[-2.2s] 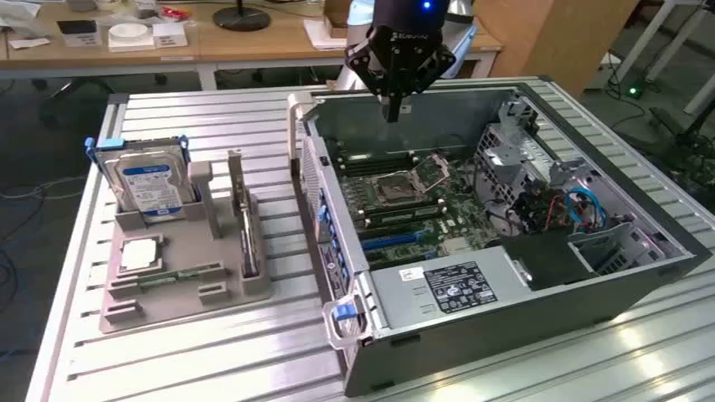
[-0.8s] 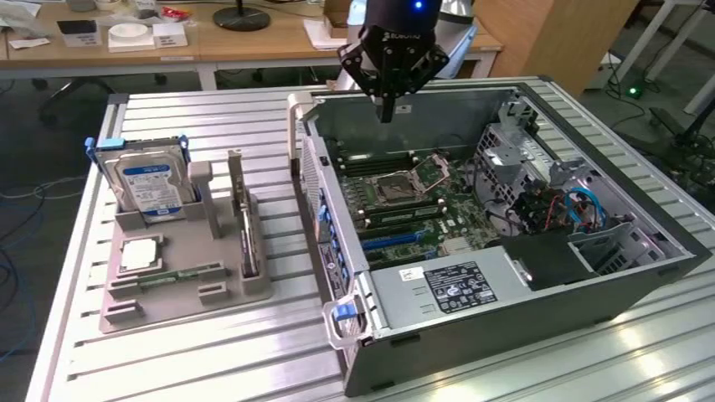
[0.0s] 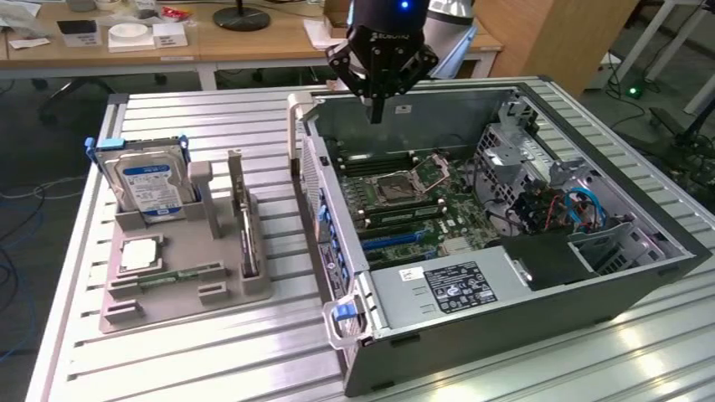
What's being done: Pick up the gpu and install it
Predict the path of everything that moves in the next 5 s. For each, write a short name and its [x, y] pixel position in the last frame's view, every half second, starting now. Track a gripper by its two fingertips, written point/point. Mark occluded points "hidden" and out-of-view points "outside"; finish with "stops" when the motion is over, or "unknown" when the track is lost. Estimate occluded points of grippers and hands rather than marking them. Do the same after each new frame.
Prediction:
gripper: [372, 120]/[372, 120] [366, 121]/[366, 121] [361, 121]/[360, 121] [356, 121]/[356, 122] [351, 122]/[351, 122] [347, 122]/[346, 122] [342, 123]/[342, 123] [337, 123]/[337, 123] [333, 124]/[332, 124] [328, 124]/[328, 124] [324, 125]/[323, 125]

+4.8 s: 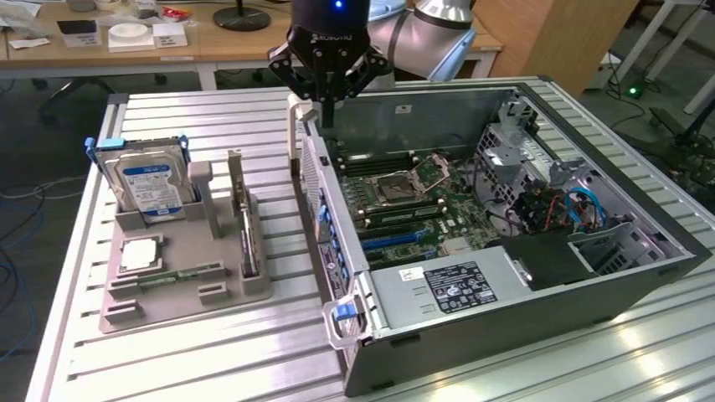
gripper: [325, 125]/[325, 125] [321, 125]/[321, 125] [317, 125]/[316, 125] [312, 126]/[312, 126] [308, 126]/[307, 126] [303, 127]/[303, 127] [299, 127]/[298, 127] [294, 128]/[294, 128] [290, 128]/[289, 128] [285, 129]/[285, 129] [281, 129]/[280, 129]

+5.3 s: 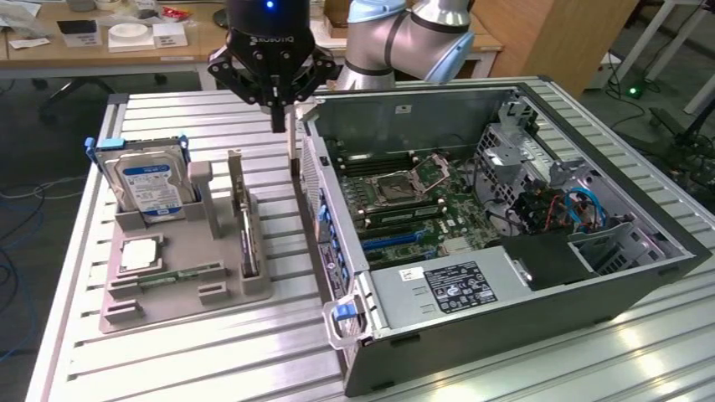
gripper: [278, 129]/[278, 129] [274, 130]/[274, 130] [270, 130]/[270, 130] [266, 130]/[266, 131] [262, 131]/[261, 131] [258, 131]/[257, 131] [253, 132]/[252, 132] [248, 132]/[248, 133] [244, 133]/[243, 133] [239, 134]/[239, 134] [235, 134]/[235, 134]

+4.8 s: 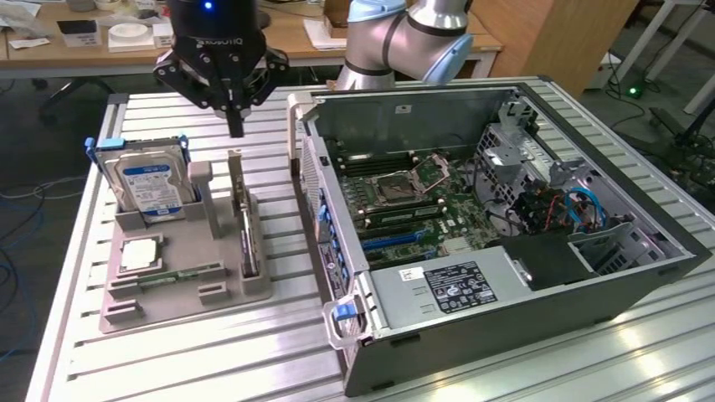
gripper: [237, 134]/[237, 134] [233, 134]/[232, 134] [228, 135]/[228, 135] [223, 135]/[223, 135] [219, 136]/[219, 136] [219, 136]/[219, 136] [219, 136]/[219, 136] [221, 136]/[216, 136] [231, 135]/[207, 136] [238, 133]/[198, 135] [241, 133]/[195, 136]

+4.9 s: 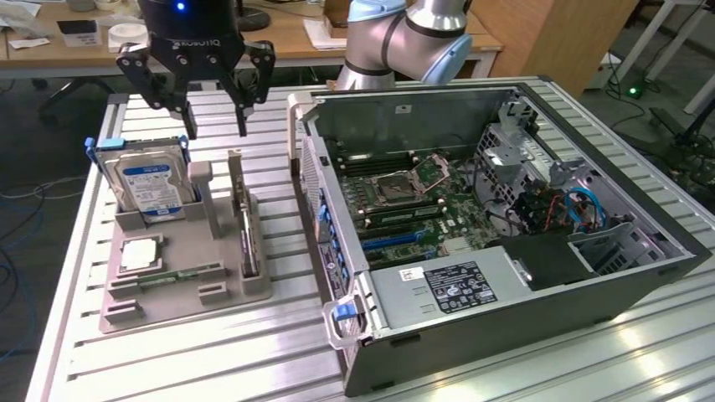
gripper: [241, 133]/[195, 135] [241, 134]/[196, 138] [242, 138]/[197, 142] [244, 145]/[197, 149] [250, 146]/[194, 151] [251, 147]/[194, 153] [252, 152]/[196, 158] [253, 158]/[197, 163] [253, 162]/[198, 168] stops

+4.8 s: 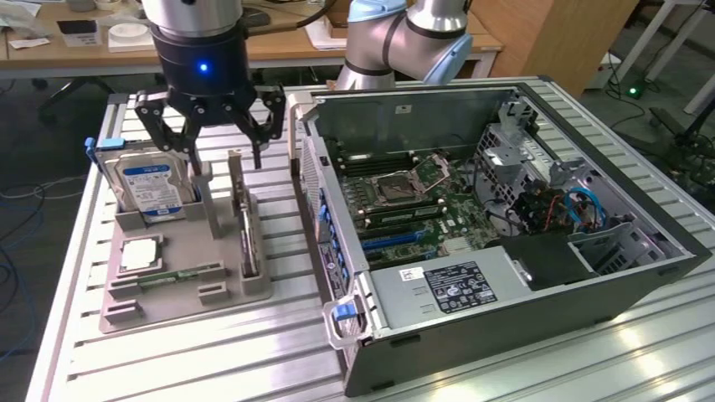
gripper: [255, 166]/[201, 172] [256, 168]/[202, 174] [256, 170]/[203, 176] [256, 172]/[203, 178] [257, 174]/[203, 180] [257, 176]/[204, 182] [257, 177]/[204, 184] [257, 179]/[205, 186] [258, 181]/[206, 188] [258, 184]/[206, 191] [259, 189]/[207, 196]

